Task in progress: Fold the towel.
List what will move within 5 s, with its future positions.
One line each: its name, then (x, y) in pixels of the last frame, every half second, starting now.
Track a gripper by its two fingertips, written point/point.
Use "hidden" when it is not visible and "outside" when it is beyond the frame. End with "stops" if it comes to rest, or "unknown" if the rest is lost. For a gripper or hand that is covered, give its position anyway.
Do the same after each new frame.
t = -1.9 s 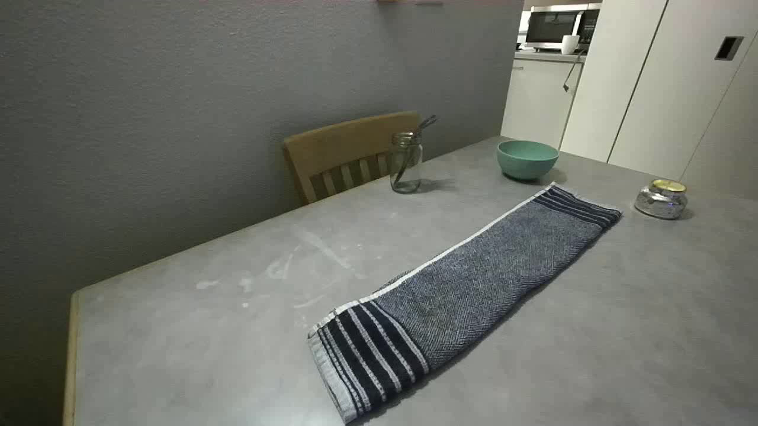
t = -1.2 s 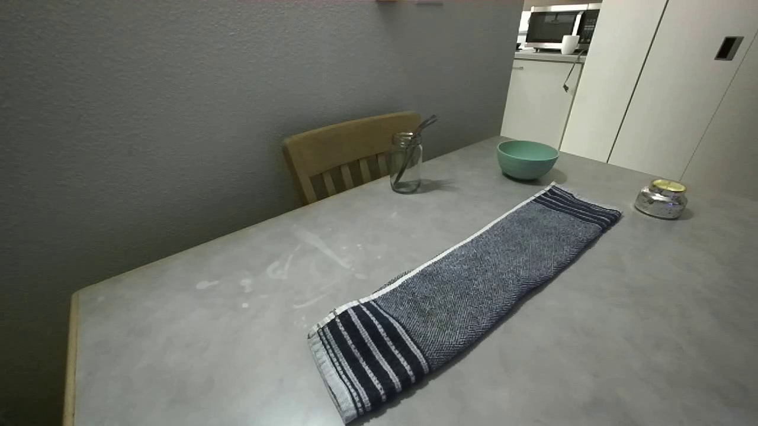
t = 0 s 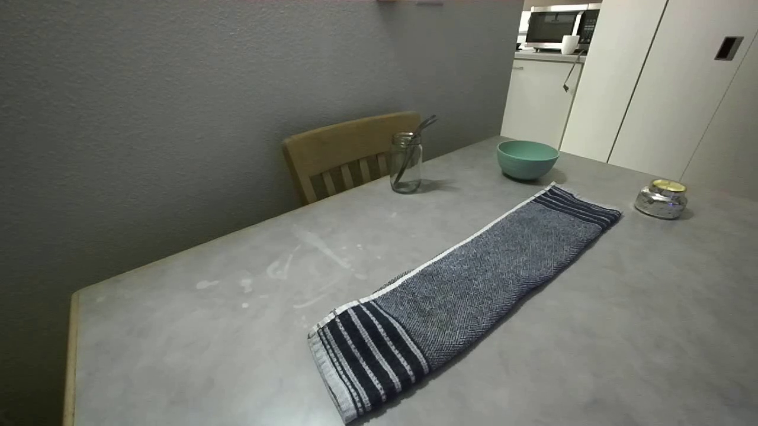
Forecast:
gripper: outside outside (747, 158)/outside (713, 156)/(717, 158) (677, 169)/(671, 172) (665, 172)/(656, 177) (647, 175)/(632, 179) (647, 178)/(633, 182) (621, 181)/(607, 191) (604, 185)/(589, 195) (601, 187)/(585, 194)

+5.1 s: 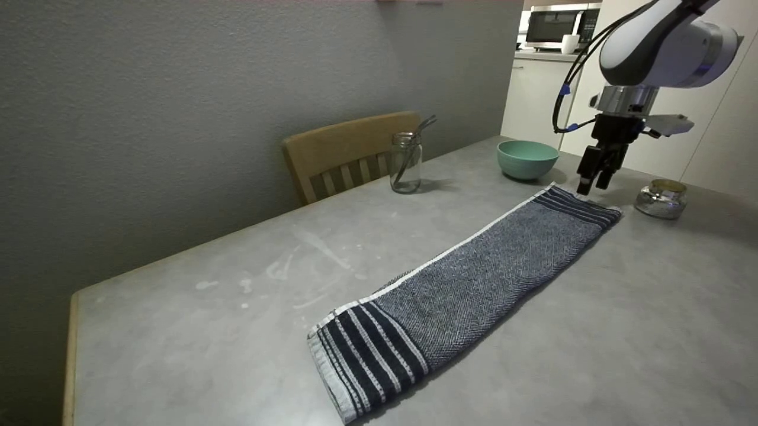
dark blue striped towel: (465, 290) (465, 290) (465, 290) (465, 290) (465, 290) (475, 285) (498, 268) (507, 261) (504, 263) (492, 269) (488, 273)
gripper: (600, 188)/(584, 194) (597, 199)/(580, 203) (596, 201)/(580, 204) (592, 202)/(584, 204) (588, 206)/(587, 206) (595, 203)/(594, 203) (608, 170)/(607, 170) (603, 145)/(602, 146) (587, 151)/(587, 152) (557, 168)/(556, 168) (549, 178)/(549, 179)

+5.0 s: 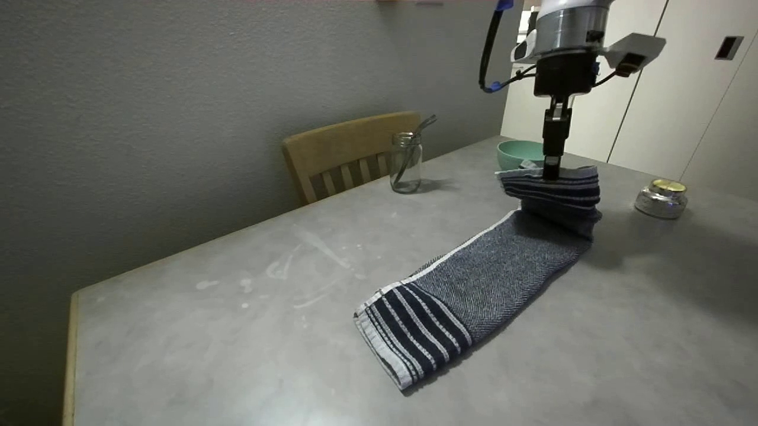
dark blue striped towel: (488, 273) (478, 278) (468, 280) (464, 278) (454, 288) (448, 295) (442, 308) (441, 315) (442, 316) (439, 319) (437, 321)
gripper: (549, 178)/(549, 179) (525, 184)/(525, 185) (456, 202)/(455, 203) (458, 191)/(457, 193) (431, 203)/(431, 205) (432, 219)/(432, 221) (420, 236)/(420, 238) (430, 277)/(431, 279) (429, 298)/(430, 300) (416, 291)/(417, 294) (414, 280)/(432, 289)

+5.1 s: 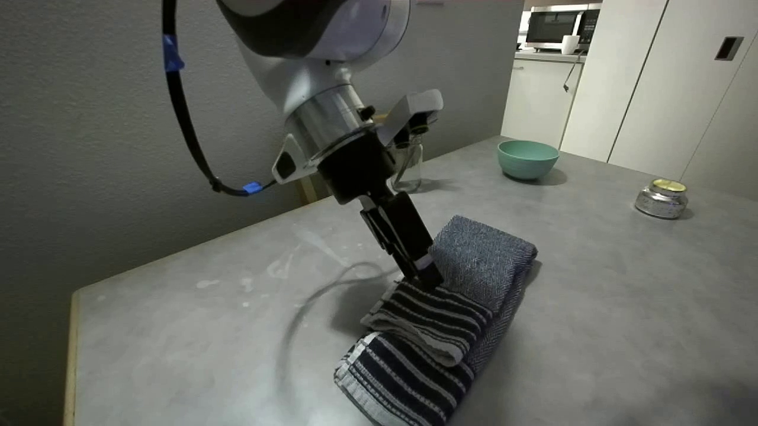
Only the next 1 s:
gripper: (414, 276)/(433, 285) (415, 208)/(427, 226) (418, 190)/(427, 209)

